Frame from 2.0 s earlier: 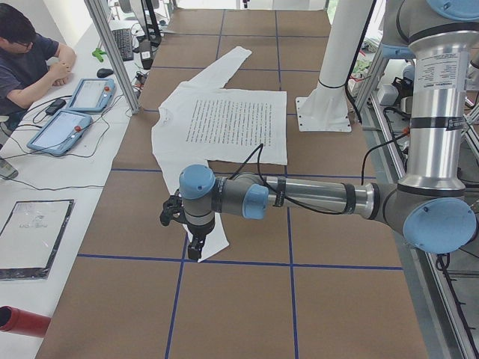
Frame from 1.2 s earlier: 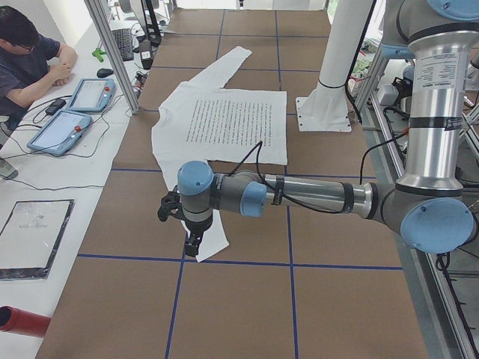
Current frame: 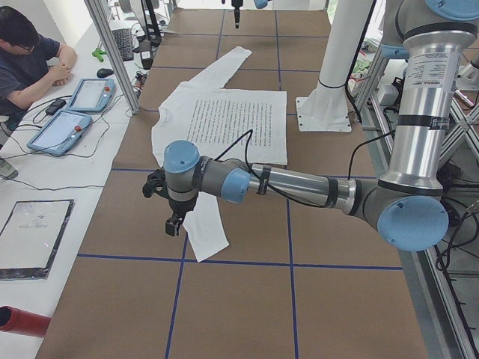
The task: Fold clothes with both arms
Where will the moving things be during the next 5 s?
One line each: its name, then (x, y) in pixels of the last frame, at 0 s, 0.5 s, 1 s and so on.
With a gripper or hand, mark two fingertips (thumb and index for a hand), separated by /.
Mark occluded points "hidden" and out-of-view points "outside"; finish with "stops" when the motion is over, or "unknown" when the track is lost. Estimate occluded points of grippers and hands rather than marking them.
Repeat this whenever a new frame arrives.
hand on the left: (68, 69)/(71, 73) (68, 68)/(71, 73) (67, 68)/(71, 72) (66, 67)/(70, 72) (48, 52)/(45, 50) (33, 39)/(26, 32) (51, 44)/(49, 43) (66, 51)/(69, 55) (68, 65)/(72, 69) stops
robot's right gripper: (238, 29)/(237, 24) (238, 41)/(238, 35) (238, 49)/(238, 43) (239, 50)/(239, 43) (241, 50)/(241, 43) (242, 51)/(242, 45) (242, 52)/(242, 47) (241, 51)/(241, 49) (239, 48)/(239, 48) (229, 48)/(229, 48) (207, 55)/(207, 55)

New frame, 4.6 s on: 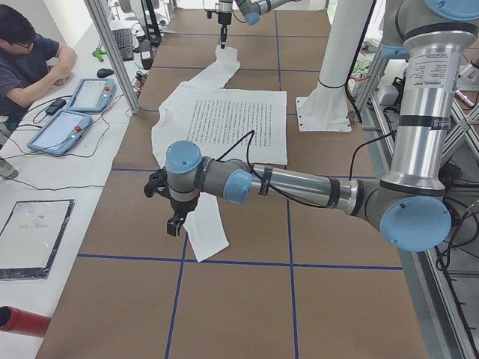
hand on the left: (68, 68)/(71, 73) (67, 67)/(70, 72) (66, 67)/(70, 71) (66, 67)/(70, 72) (67, 68)/(71, 73) (52, 63)/(53, 66) (29, 55)/(26, 55) (10, 49)/(4, 46) (9, 51)/(4, 47) stops
robot's left gripper: (177, 233)/(191, 211) (179, 235)/(192, 213) (180, 238)/(192, 216) (180, 242)/(193, 219) (179, 241)/(191, 218) (176, 239)/(188, 216) (176, 245)/(183, 221) (199, 246)/(200, 223) (207, 253)/(207, 230) (208, 259)/(209, 237) (210, 262)/(210, 240)
robot's right gripper: (224, 49)/(224, 49) (201, 58)/(201, 58) (196, 88)/(196, 88) (202, 114)/(202, 114) (201, 125)/(201, 125) (201, 129)/(200, 124) (197, 119)/(200, 111) (196, 91)/(198, 81) (204, 68)/(205, 60) (207, 64)/(207, 56) (209, 60)/(209, 52)

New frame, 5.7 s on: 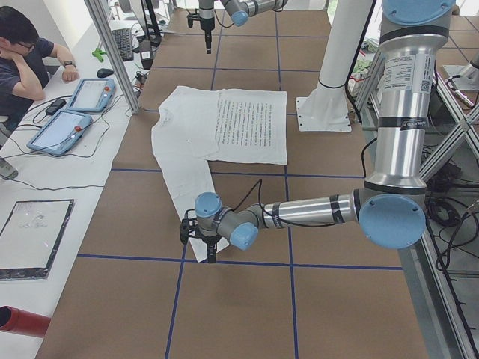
white long-sleeved shirt: (214, 138) (214, 138) (214, 138) (214, 137) (214, 137) (214, 137) (214, 134) (215, 132) (216, 129) (217, 127) (218, 124)
robot's left gripper: (213, 260)/(214, 238) (214, 260)/(215, 239) (215, 258)/(215, 242) (215, 256)/(215, 244) (218, 245)/(218, 244) (216, 233)/(216, 233) (202, 197)/(202, 197) (181, 141)/(181, 140) (183, 86)/(183, 85) (206, 66)/(206, 65) (211, 71)/(211, 70)
robot's right gripper: (210, 54)/(209, 46) (210, 54)/(209, 46) (211, 51)/(211, 43) (211, 49)/(210, 41) (211, 48)/(210, 40) (211, 48)/(210, 40) (213, 48)/(213, 40) (216, 47)/(217, 38) (222, 45)/(222, 37) stops

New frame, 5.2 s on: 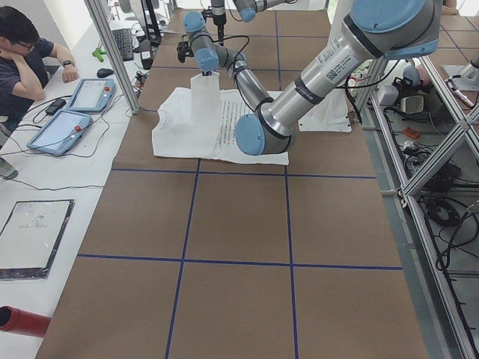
hand on the left: (7, 52)/(2, 47) (7, 52)/(2, 47) (7, 52)/(2, 47) (7, 52)/(2, 47) (7, 52)/(2, 47) (7, 52)/(2, 47) (7, 52)/(2, 47) (9, 51)/(5, 47) (17, 48)/(16, 48) (25, 46)/(28, 49) (35, 45)/(41, 51)
robot's left gripper: (210, 75)/(210, 74) (215, 82)/(215, 81) (222, 88)/(222, 87) (228, 87)/(228, 81) (227, 94)/(228, 79) (225, 104)/(226, 89) (230, 117)/(232, 103) (239, 136)/(242, 121) (243, 142)/(246, 126) stops
robot's right gripper: (223, 46)/(223, 38) (222, 48)/(223, 39) (222, 48)/(223, 40) (222, 49)/(222, 40) (220, 50)/(220, 43) (226, 57)/(227, 50) (245, 70)/(247, 62) (265, 84)/(267, 75) (278, 90)/(279, 82) (283, 93)/(284, 85) (285, 96)/(285, 89)

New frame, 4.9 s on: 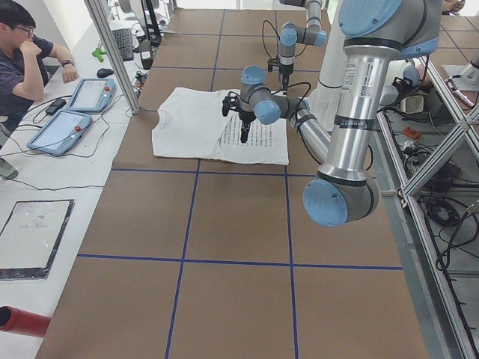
hand on the left: (31, 43)/(37, 49) (49, 51)/(54, 56) (67, 58)/(71, 62) (65, 54)/(70, 59) (49, 47)/(51, 50) (30, 39)/(28, 37) (23, 36)/(21, 34) (25, 37)/(28, 37) (27, 38)/(35, 40) (26, 38)/(33, 38) (24, 39)/(24, 32)
robot's left gripper: (243, 142)/(246, 127) (243, 142)/(246, 127) (243, 142)/(246, 127) (243, 142)/(246, 127) (243, 143)/(246, 127) (250, 153)/(251, 137) (269, 158)/(267, 143) (277, 165)/(274, 151) (285, 167)/(281, 155) (288, 165)/(285, 155) (288, 166)/(285, 156)

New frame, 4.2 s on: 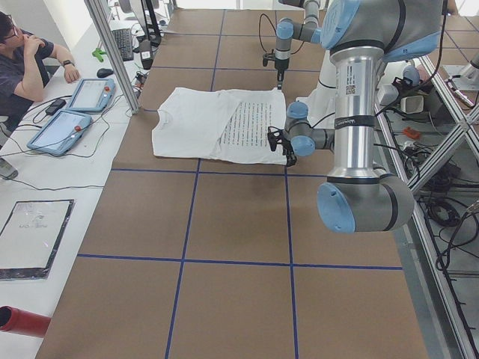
white long-sleeved shirt: (220, 126) (220, 126) (220, 126) (220, 126) (220, 125) (220, 125) (219, 124) (224, 121) (230, 118) (242, 115) (249, 113)
hand on the left: (28, 38)/(38, 41) (25, 39)/(29, 35) (23, 39)/(20, 30) (21, 39)/(15, 27) stops
robot's left gripper: (288, 166)/(284, 155) (288, 165)/(285, 156) (288, 166)/(285, 156) (288, 167)/(285, 158) (288, 167)/(285, 159) (287, 162)/(287, 161) (288, 154)/(288, 154) (290, 138)/(290, 137) (293, 129)/(293, 129) (309, 118)/(309, 117) (319, 111)/(319, 111)
robot's right gripper: (280, 90)/(280, 90) (279, 90)/(279, 89) (279, 90)/(279, 89) (279, 90)/(279, 89) (279, 89)/(279, 89) (279, 89)/(279, 89) (277, 88)/(277, 88) (273, 77)/(273, 77) (278, 65)/(278, 65) (293, 57)/(293, 56) (295, 49)/(295, 49)

